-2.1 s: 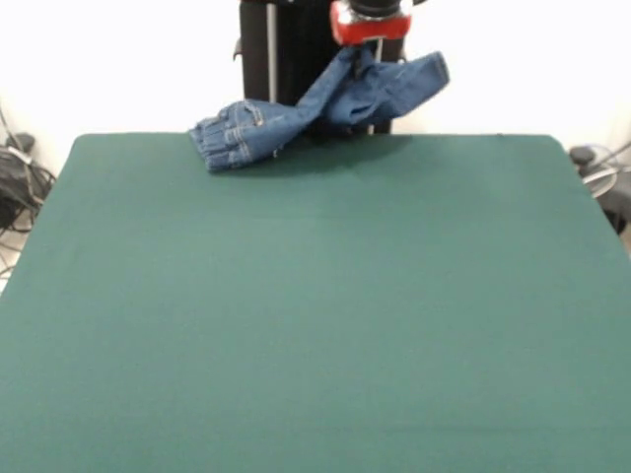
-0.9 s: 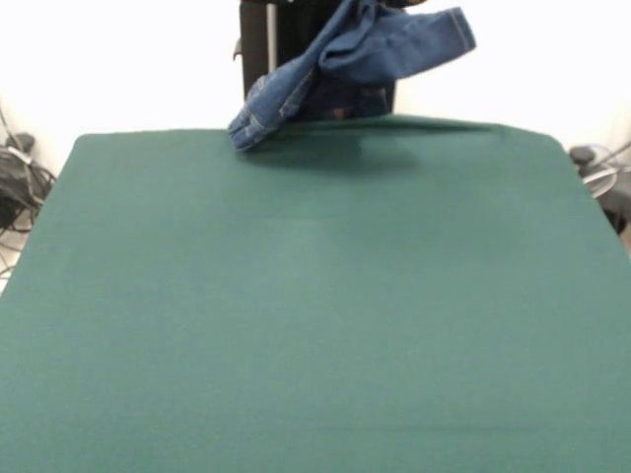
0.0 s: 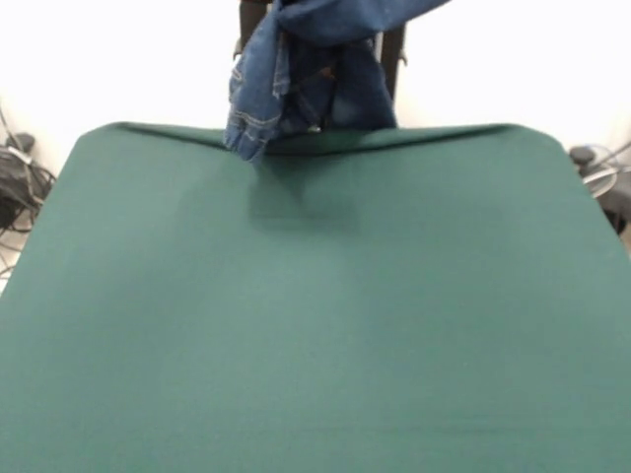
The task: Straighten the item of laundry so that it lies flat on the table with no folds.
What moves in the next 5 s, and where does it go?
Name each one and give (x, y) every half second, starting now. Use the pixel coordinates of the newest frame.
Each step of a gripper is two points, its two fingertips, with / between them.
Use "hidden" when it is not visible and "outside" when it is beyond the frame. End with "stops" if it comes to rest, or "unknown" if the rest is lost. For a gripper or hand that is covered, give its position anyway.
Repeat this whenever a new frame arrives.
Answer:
blue jeans: (314, 57) (310, 57) (330, 25) (394, 39) (420, 54) (457, 122) (490, 171) (509, 212) (513, 236) (524, 302) (527, 319)
red robot gripper: outside outside outside outside outside outside (539, 14)/(563, 6) (553, 71)/(576, 62) (537, 101)/(593, 86) (532, 104)/(597, 92) (534, 122)/(603, 111)

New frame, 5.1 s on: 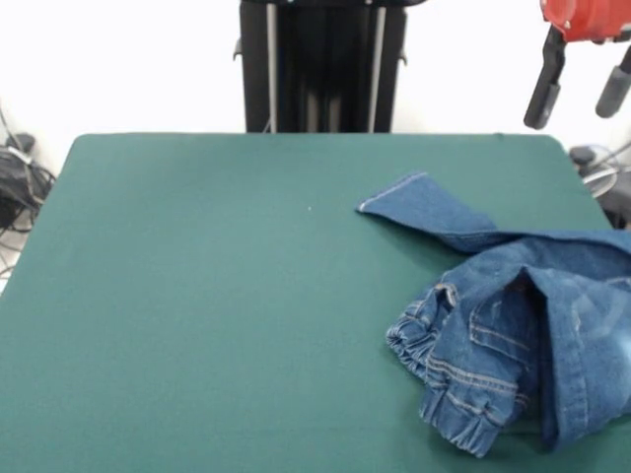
red robot gripper: (534, 126)/(604, 115) (568, 20)/(629, 3) (456, 106)/(545, 101) (371, 243)/(450, 234) (322, 316)/(385, 303) (285, 341)/(338, 326) (327, 326)/(381, 307) (395, 284)/(447, 267) (439, 245)/(491, 229) (446, 254)/(499, 238) (433, 305)/(489, 288)

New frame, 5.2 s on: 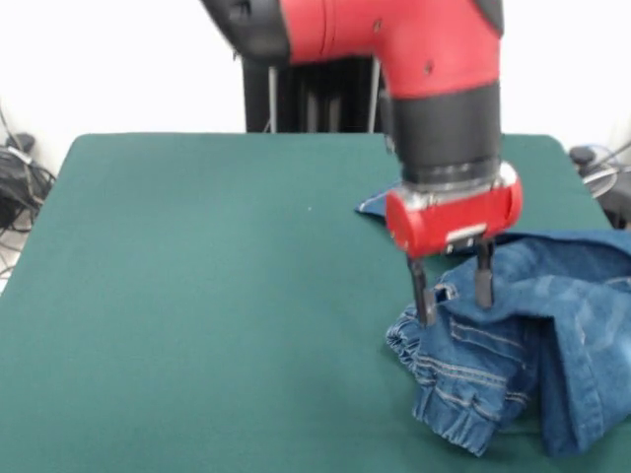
blue jeans: (525, 321) (522, 325) (521, 326) (521, 326) (520, 327) (513, 324) (465, 315) (388, 302) (359, 295) (357, 293) (353, 288)
red robot gripper: (428, 325)/(485, 307) (416, 359)/(467, 342) (413, 369)/(462, 353) (421, 370)/(461, 356) (433, 369)/(454, 361) (418, 337)/(439, 327) (336, 268)/(359, 262) (217, 217)/(240, 214) (173, 202)/(195, 201) (172, 198)/(194, 197) (167, 188)/(190, 187)

